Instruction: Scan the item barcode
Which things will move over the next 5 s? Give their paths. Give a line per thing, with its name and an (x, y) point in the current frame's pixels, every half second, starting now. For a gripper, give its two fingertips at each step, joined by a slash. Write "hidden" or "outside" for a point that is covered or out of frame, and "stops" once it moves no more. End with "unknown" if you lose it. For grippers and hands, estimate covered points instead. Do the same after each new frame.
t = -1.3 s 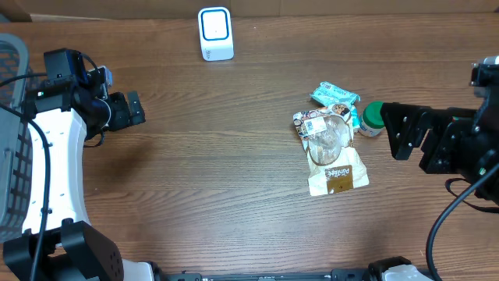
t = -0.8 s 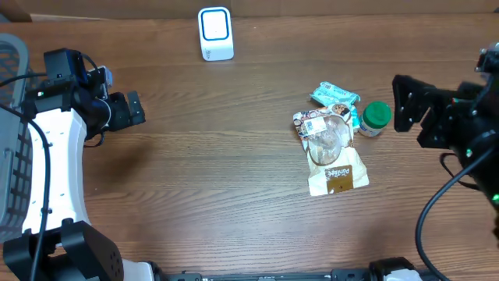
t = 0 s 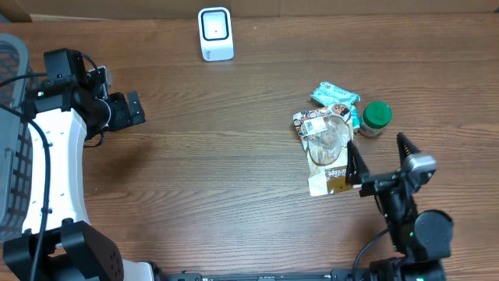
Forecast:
robot's left gripper: (105, 126)/(143, 113) (105, 126)/(143, 113) (105, 126)/(143, 113) (105, 126)/(143, 113) (105, 125)/(143, 113) (93, 97)/(141, 91) (114, 132)/(161, 133) (127, 155)/(172, 161) (135, 161)/(178, 167) stops
robot's right gripper: (351, 147)/(394, 137) (342, 163)/(381, 152) stops

